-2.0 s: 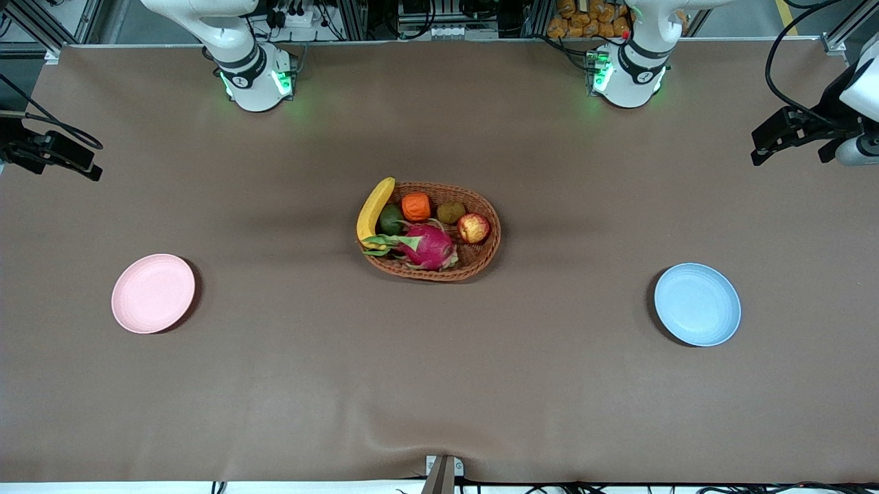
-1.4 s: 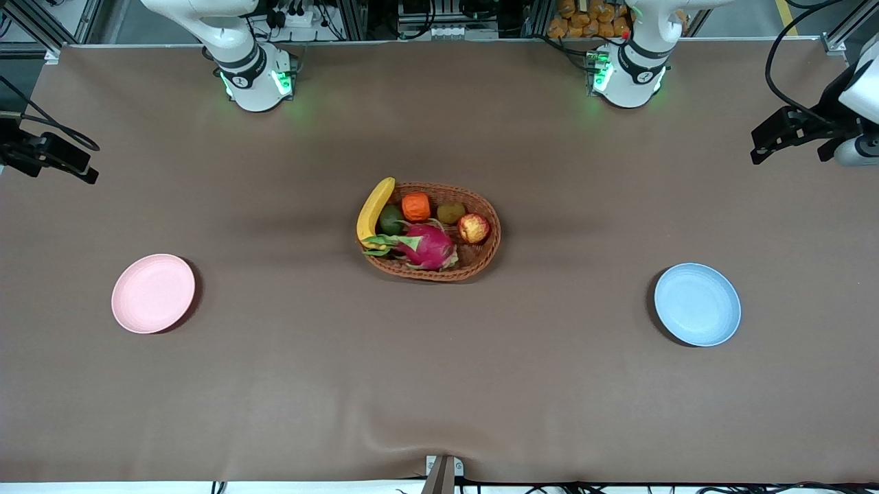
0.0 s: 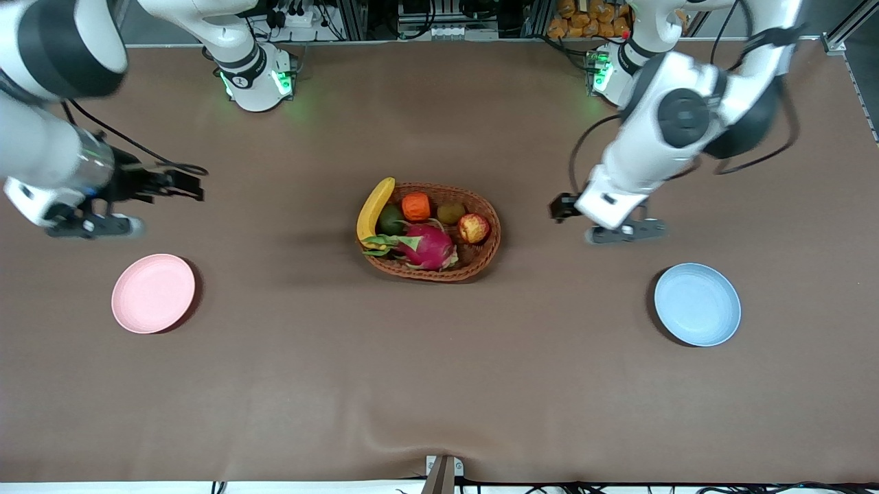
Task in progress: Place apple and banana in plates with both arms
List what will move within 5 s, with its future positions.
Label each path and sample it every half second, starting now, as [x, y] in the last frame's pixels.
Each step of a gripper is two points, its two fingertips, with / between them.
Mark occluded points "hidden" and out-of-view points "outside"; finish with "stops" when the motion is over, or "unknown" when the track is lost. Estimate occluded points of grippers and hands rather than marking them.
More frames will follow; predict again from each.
red apple: [474, 228] [474, 228] [474, 228] hidden hidden hidden [545, 261] [607, 279] [670, 298] [679, 302] [686, 306]
robot's left gripper: [559, 219]/[601, 213] [488, 222]/[523, 207] [460, 235]/[490, 215] [457, 232]/[483, 213] [461, 231]/[479, 217] [472, 240]/[492, 223] [541, 267]/[565, 251] [614, 291]/[641, 278] [662, 298]/[689, 289] [667, 301]/[691, 294] [676, 305]/[700, 301]
robot's right gripper: [155, 198]/[201, 195] [148, 211]/[193, 210] [81, 204]/[128, 205] [62, 200]/[110, 200] [66, 197]/[114, 196] [83, 199]/[131, 196] [88, 199]/[136, 197] [203, 219]/[242, 213] [272, 219]/[308, 211] [328, 212]/[365, 212] [350, 208]/[385, 212]

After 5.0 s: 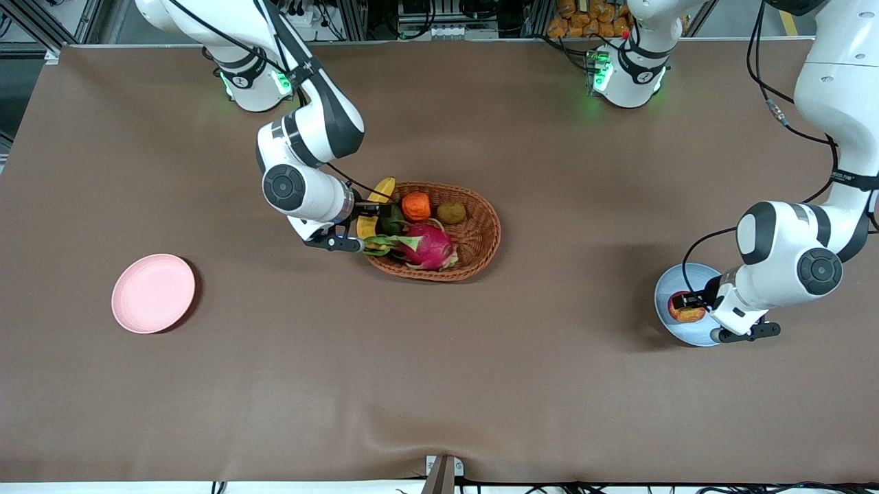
red apple: [687, 306] [688, 311] [688, 321] [696, 325] stops
yellow banana: [371, 211] [371, 212] [372, 213] [357, 218] [282, 232] [206, 245] [150, 262] [143, 274] [147, 283] stops
robot's left gripper: [677, 305]/[700, 301] [679, 308]/[712, 304] [680, 295]/[724, 293] [691, 260]/[744, 260] [713, 241]/[769, 239] [726, 233]/[785, 231] [730, 219]/[790, 217] [726, 212]/[787, 211] [728, 187]/[791, 184] [735, 162]/[797, 158] [739, 151]/[798, 147]
robot's right gripper: [349, 208]/[384, 212] [350, 211]/[384, 217] [361, 213]/[382, 218] [364, 216]/[378, 219] [307, 226]/[323, 229] [197, 244]/[214, 245] [140, 268]/[157, 267] [135, 281]/[150, 280] [128, 283]/[151, 281] [103, 293]/[142, 286] [67, 239]/[113, 232]

